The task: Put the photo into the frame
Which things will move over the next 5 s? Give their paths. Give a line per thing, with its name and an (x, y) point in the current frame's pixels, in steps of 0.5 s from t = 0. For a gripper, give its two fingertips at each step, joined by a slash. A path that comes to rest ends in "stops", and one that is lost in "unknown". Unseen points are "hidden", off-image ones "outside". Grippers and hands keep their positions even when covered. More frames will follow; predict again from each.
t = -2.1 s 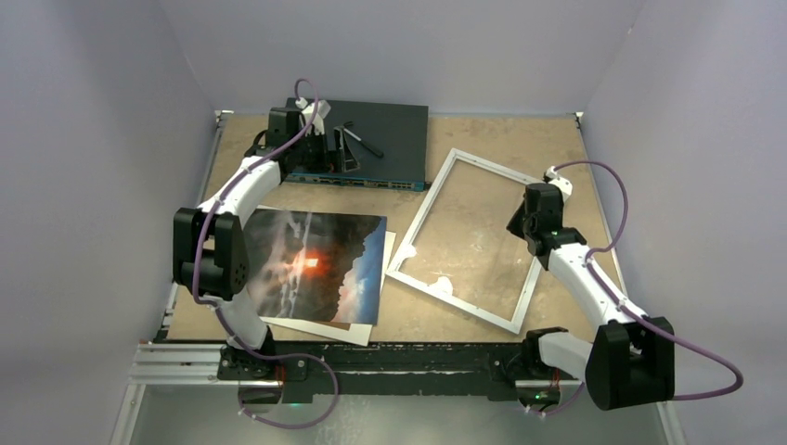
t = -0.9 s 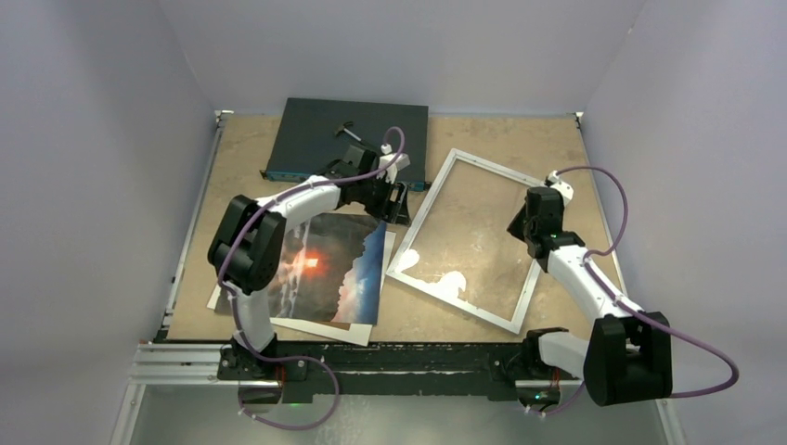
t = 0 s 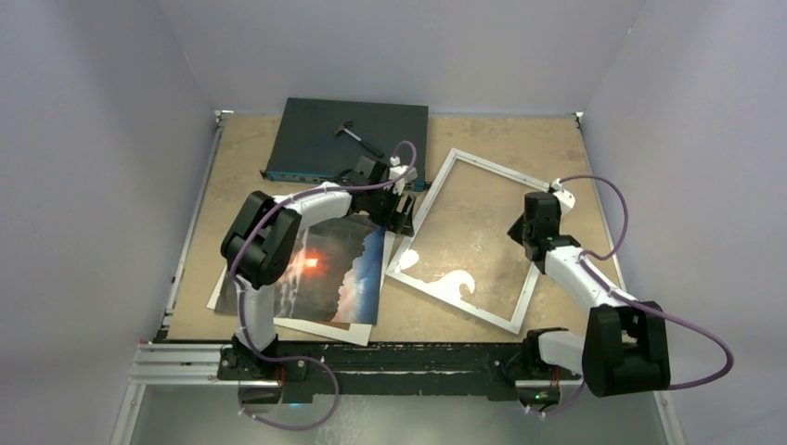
robot's right gripper: (517, 229)/(517, 229) (510, 228)/(526, 239) (507, 226)/(529, 242) (507, 227)/(535, 247) (511, 229)/(539, 251) (515, 223)/(543, 245) (521, 224)/(548, 247) (516, 224)/(542, 247) (512, 224)/(537, 246) (510, 222)/(535, 244) (519, 189)/(543, 212)

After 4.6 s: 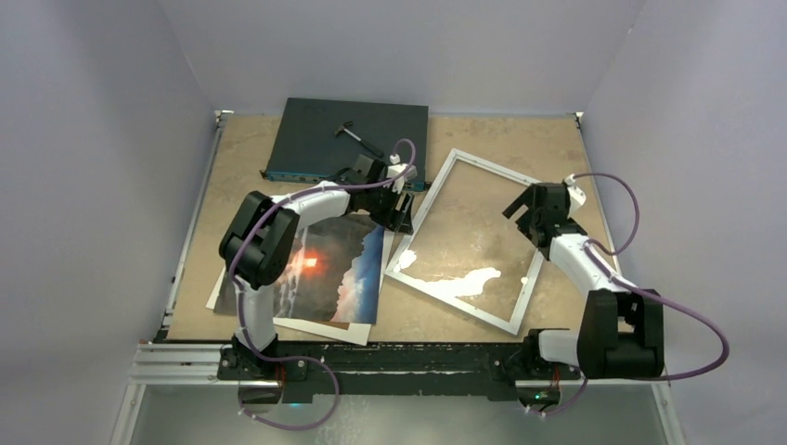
robot's left gripper: (397, 223)/(412, 231) (388, 220)/(403, 229) (384, 221)/(398, 231) (326, 189)/(346, 199) (221, 216)/(246, 222) (217, 234)/(241, 239) (209, 241)/(234, 246) (212, 245)/(235, 250) stops
robot's right gripper: (512, 212)/(537, 235) (519, 192)/(543, 215) (523, 185)/(546, 208) (418, 180)/(449, 189) (369, 217)/(399, 218) (372, 226)/(403, 227) (370, 227)/(401, 229) (366, 231)/(397, 233) (364, 231)/(393, 237) (358, 228)/(387, 234) (358, 221)/(386, 228)

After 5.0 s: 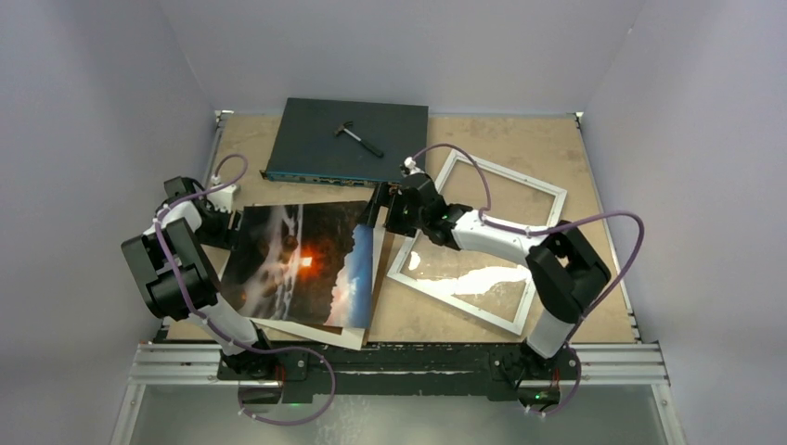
sunset photo: (300, 262) (301, 266) (301, 265) (300, 265) (291, 257) (272, 243) (270, 252) stops
cream mat border: (303, 270) (301, 273) (301, 272) (300, 271) (307, 249) (320, 208) (352, 155) (365, 125) (371, 103) (372, 100) (367, 126)
robot's left gripper: (216, 242)/(237, 247) (218, 239)/(239, 245) (219, 239)/(240, 244) (221, 238)/(241, 244) (222, 224)/(249, 230) (225, 221)/(254, 227) (234, 241)/(261, 249) (262, 229)/(289, 239) (292, 156)/(314, 156) (304, 158)/(315, 141) (306, 170)/(315, 151)
robot's right gripper: (358, 220)/(386, 227) (360, 225)/(379, 235) (369, 230)/(375, 235) (374, 232)/(375, 232) (367, 190)/(367, 190) (370, 150)/(370, 150) (395, 116)/(395, 116) (430, 86)/(430, 86) (424, 72)/(424, 72) (427, 66)/(427, 66) (431, 79)/(431, 79)

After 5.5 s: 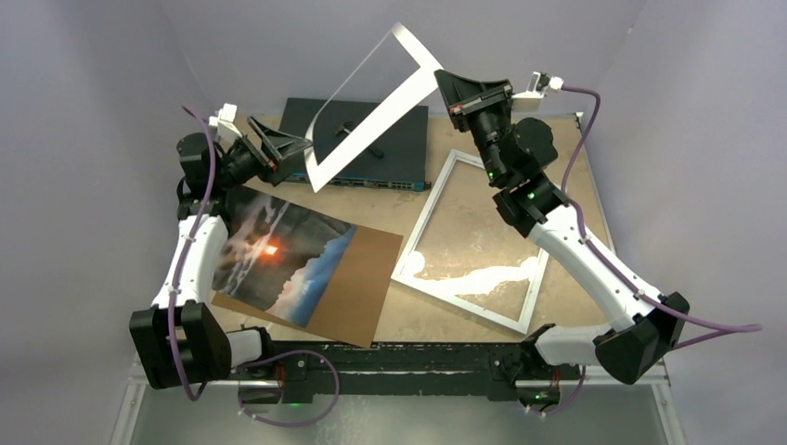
cream mat border: (373, 107) (369, 114) (370, 128) (368, 142) (360, 150) (344, 139) (328, 135) (317, 135) (317, 131) stops
robot's left gripper: (302, 160)/(309, 141) (308, 155)/(308, 133) (310, 147)/(310, 124) (308, 137)/(309, 124) (306, 134)/(306, 133) (311, 143)/(312, 143) (325, 112)/(326, 113) (317, 105)/(318, 106) (316, 99)/(317, 99) (317, 97)/(318, 98) (311, 93)/(313, 93)
robot's right gripper: (440, 70)/(440, 70) (434, 81)/(434, 81) (437, 109)/(437, 109) (452, 146)/(452, 146) (447, 176)/(448, 177) (417, 228)/(435, 245) (390, 196)/(411, 202) (379, 197)/(392, 196) (359, 183)/(365, 186) (350, 163)/(353, 170) (354, 161)/(355, 167)

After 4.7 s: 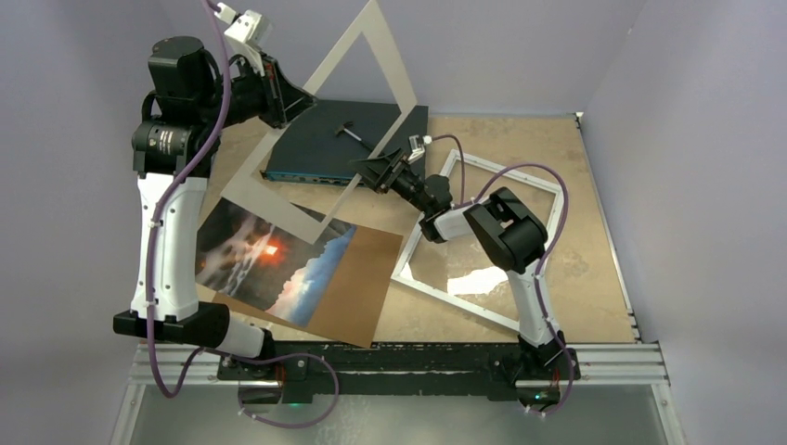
cream mat border: (321, 133) (320, 124) (327, 125) (335, 126) (362, 137) (430, 138) (454, 203) (463, 223) (471, 226) (477, 223) (476, 217)
robot's left gripper: (316, 97)/(317, 97) (310, 92)/(311, 93) (307, 90)/(309, 91) (299, 85)/(300, 85) (301, 93)/(302, 94) (312, 151)/(339, 159) (310, 151)/(338, 163) stops
robot's right gripper: (350, 163)/(352, 170) (358, 156)/(357, 161) (357, 162)/(357, 166) (375, 164)/(375, 165) (407, 172)/(407, 171) (446, 151)/(446, 151) (479, 200)/(479, 200) (495, 215)/(495, 215) (512, 222)/(512, 222) (514, 214)/(514, 214) (517, 206)/(517, 206)

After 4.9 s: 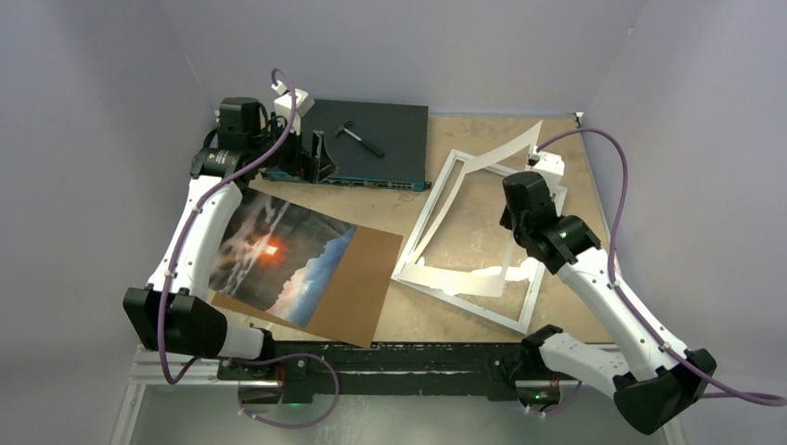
robot's right gripper: (516, 208)/(516, 208) (519, 202)/(519, 202) (509, 198)/(509, 198) (504, 199)/(504, 199) (503, 205)/(503, 205) (508, 206)/(508, 206) (496, 206)/(516, 208) (487, 208)/(525, 211) (491, 220)/(528, 223) (501, 226)/(538, 232) (502, 225)/(539, 233)

